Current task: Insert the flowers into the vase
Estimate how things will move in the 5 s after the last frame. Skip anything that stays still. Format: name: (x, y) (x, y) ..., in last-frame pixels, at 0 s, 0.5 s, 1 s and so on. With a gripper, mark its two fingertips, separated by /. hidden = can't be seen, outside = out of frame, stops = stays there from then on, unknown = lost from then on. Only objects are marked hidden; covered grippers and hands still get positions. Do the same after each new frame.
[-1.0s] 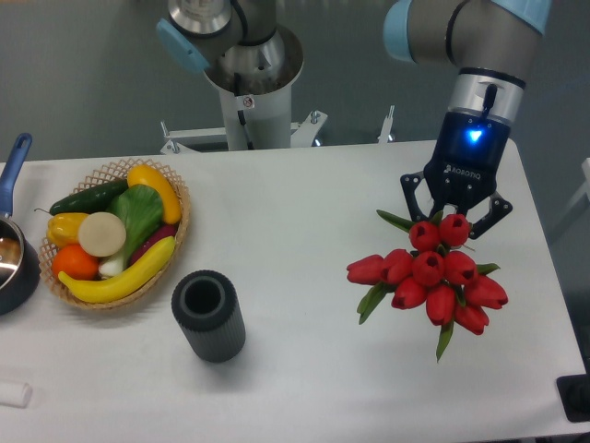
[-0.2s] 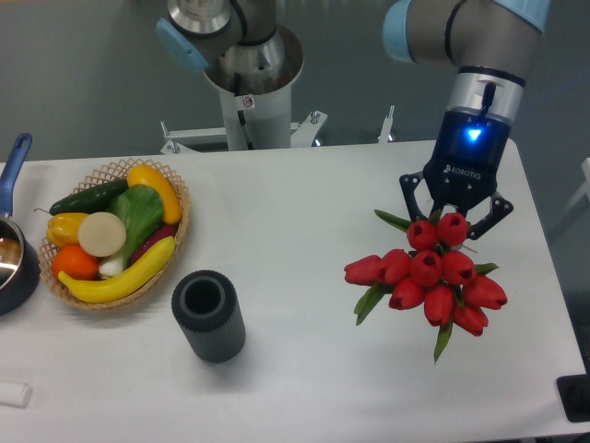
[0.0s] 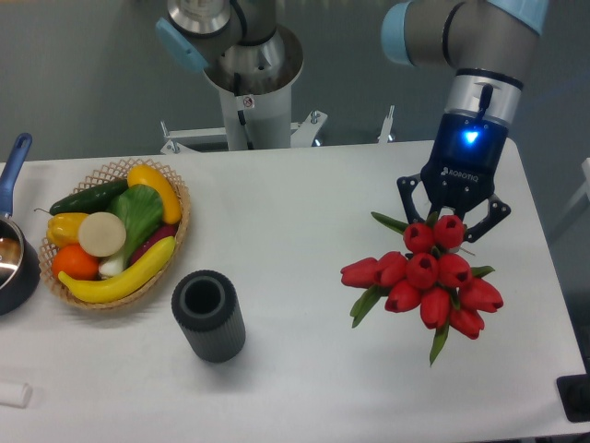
red tulip bouquet: (428, 280) (349, 314) (254, 284) (182, 223) (144, 211) (128, 228) (136, 250) (153, 276) (162, 289) (165, 292) (169, 298)
gripper: (438, 268)/(420, 263) (379, 305)/(362, 298) (289, 304)/(275, 292) (217, 253)/(205, 239) (181, 244)/(170, 229) (155, 257)/(146, 242) (164, 275)/(154, 260) (176, 299)/(166, 284) (181, 300)/(171, 285) (183, 305)/(174, 290) (186, 309)/(177, 295)

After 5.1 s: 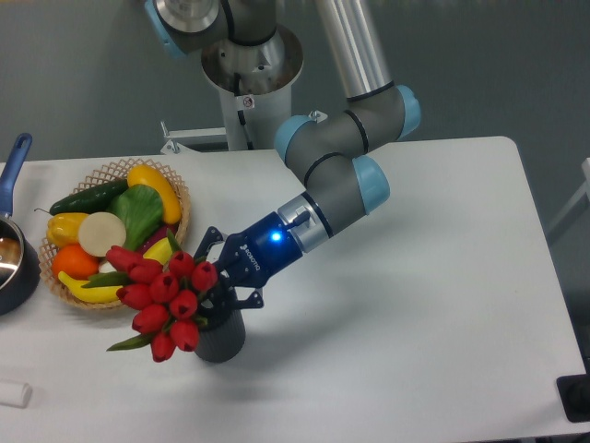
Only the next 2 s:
gripper: (187, 309)/(177, 294) (212, 320)/(186, 281) (225, 323)/(191, 273) (249, 303)/(210, 260) (370, 278)/(317, 252)

